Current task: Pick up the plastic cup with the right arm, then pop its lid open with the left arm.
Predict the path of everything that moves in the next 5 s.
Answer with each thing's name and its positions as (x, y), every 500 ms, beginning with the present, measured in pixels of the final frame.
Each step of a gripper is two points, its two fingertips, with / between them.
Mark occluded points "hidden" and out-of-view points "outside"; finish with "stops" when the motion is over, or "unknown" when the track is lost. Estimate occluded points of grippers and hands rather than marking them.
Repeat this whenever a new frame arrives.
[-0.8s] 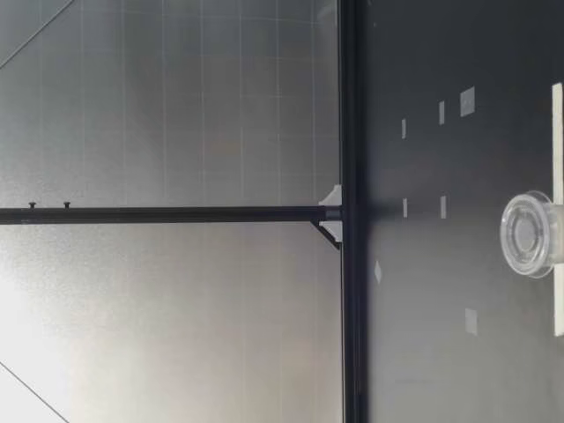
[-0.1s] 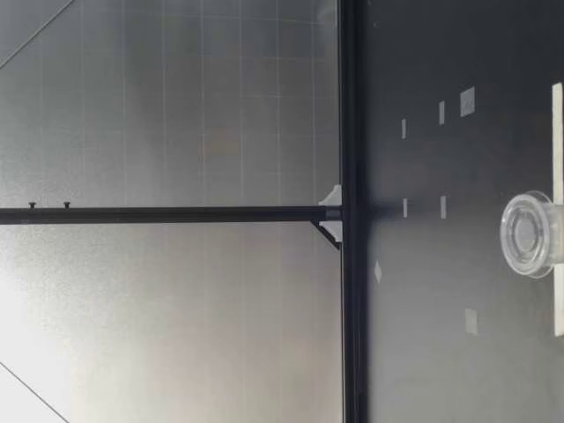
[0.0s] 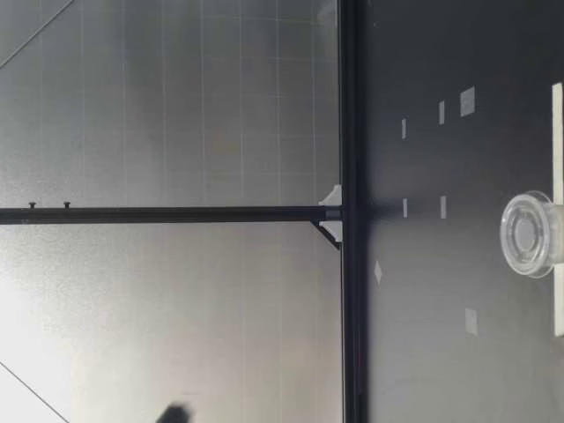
clear plastic cup: (538, 234) (538, 234) (538, 234) (538, 234) (538, 236) (538, 237) (539, 238) (542, 241) (545, 241) (547, 241) (456, 200)
clear plastic lid: (527, 234) (527, 234) (527, 234) (527, 234) (527, 236) (526, 238) (528, 245) (532, 255) (537, 256) (543, 258) (444, 214)
left gripper: (174, 406)/(183, 408) (321, 324)/(333, 330) (446, 256)/(459, 264) (484, 243)/(496, 251) (503, 239)/(515, 248) (515, 250)/(528, 258) (527, 259)/(539, 266) (535, 263)/(547, 271) (538, 266)/(550, 273) (541, 269)/(553, 276) (460, 284)/(478, 287)
right gripper: outside outside (479, 125)/(507, 112) (518, 164)/(548, 158) (546, 187)/(562, 183) (547, 194)/(562, 190) (541, 205)/(562, 204) (538, 222)/(562, 224) (540, 226)/(562, 229) (543, 230)/(562, 234) (459, 204)/(475, 201)

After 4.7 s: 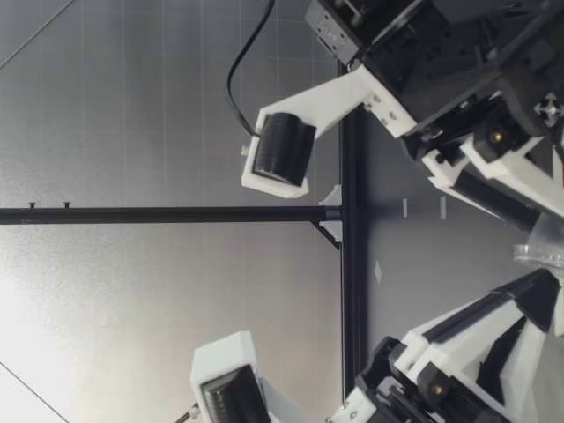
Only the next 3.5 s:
clear plastic cup: (548, 241) (394, 172) (240, 104) (146, 99) (205, 169) (279, 176) (366, 169) (321, 162)
clear plastic lid: (545, 258) (377, 184) (210, 110) (109, 103) (180, 176) (203, 190) (47, 233) (397, 253)
left gripper: (542, 270)/(554, 277) (405, 293)/(428, 294) (267, 316)/(301, 311) (188, 294)/(283, 288) (154, 214)/(280, 217) (113, 206)/(232, 214) (19, 222)/(39, 228) (71, 252)/(76, 254)
right gripper: (545, 232)/(562, 236) (401, 185)/(416, 178) (258, 138)/(268, 119) (170, 145)/(182, 121) (233, 207)/(251, 191) (301, 213)/(321, 205) (390, 202)/(417, 196) (350, 204)/(372, 195)

